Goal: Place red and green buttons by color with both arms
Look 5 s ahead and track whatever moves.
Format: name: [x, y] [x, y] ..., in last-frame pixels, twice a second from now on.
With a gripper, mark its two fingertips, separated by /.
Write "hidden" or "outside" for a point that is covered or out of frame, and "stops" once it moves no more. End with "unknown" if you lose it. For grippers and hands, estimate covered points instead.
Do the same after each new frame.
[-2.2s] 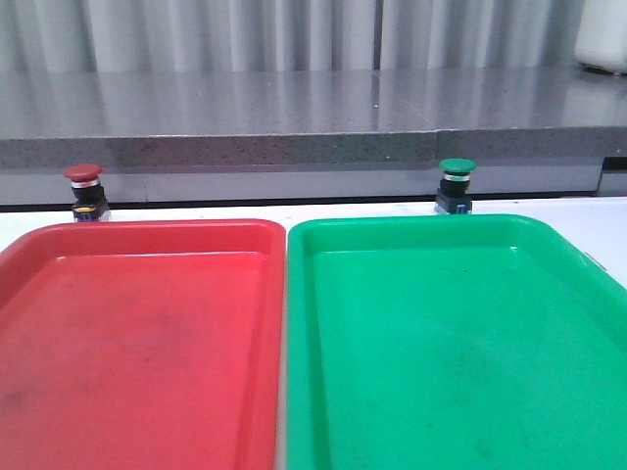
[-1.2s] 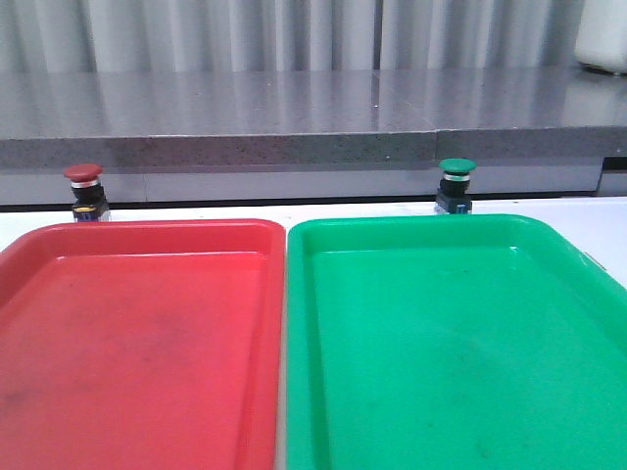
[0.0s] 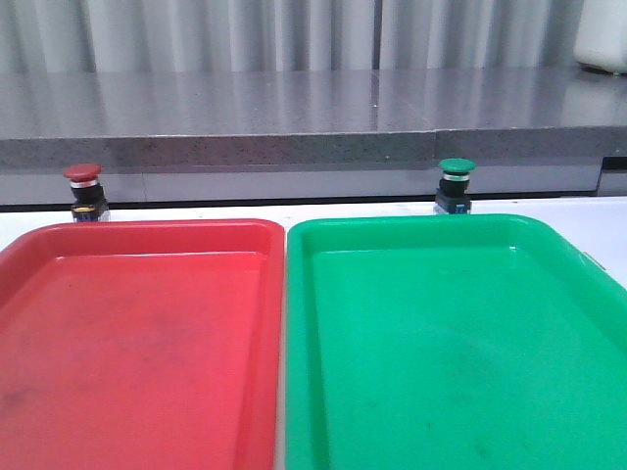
red push button: [87, 198] [87, 198] [87, 198] [87, 198] [87, 198] [85, 164] [86, 174] [99, 304] stops
robot's left gripper: outside outside outside outside/[53, 34] [48, 130]/[110, 129] [77, 172]/[106, 171] [70, 101]/[104, 101] [99, 270]/[136, 274] [89, 218]/[159, 223] outside outside

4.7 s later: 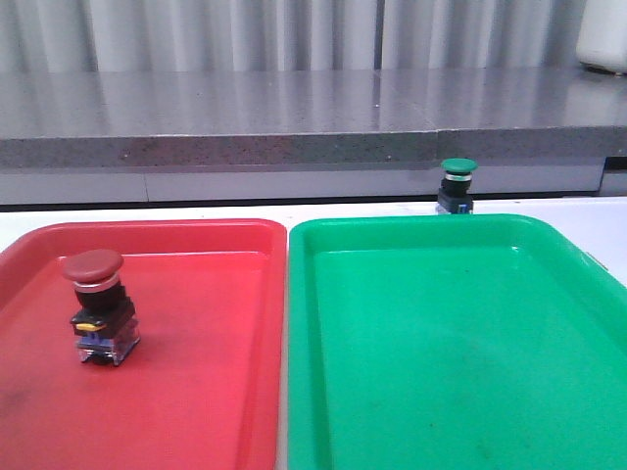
green push button: [456, 192] [456, 192] [456, 192] [456, 192] [456, 192] [456, 192] [456, 192] [456, 192] [466, 141] [470, 196] [470, 277]
robot's right gripper: outside outside outside outside outside [452, 128]/[514, 126] [422, 174]/[476, 175] [434, 190]/[463, 191] [440, 110]/[472, 112] [425, 209]/[463, 206] [429, 281]/[467, 276]

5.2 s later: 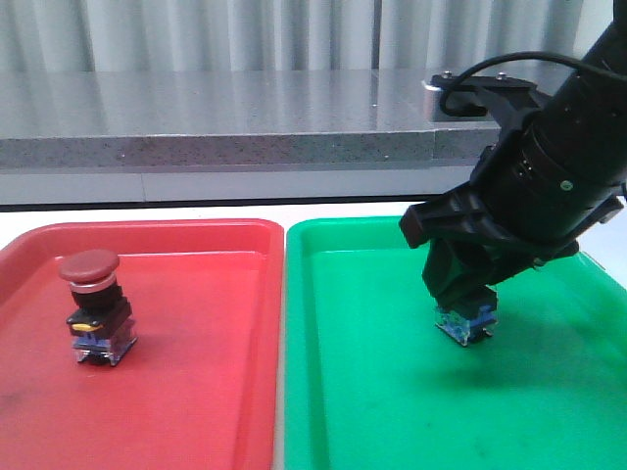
robot's right gripper: [427, 287]/[473, 280] [426, 106]/[473, 107] [596, 25]/[596, 25] outside outside stops

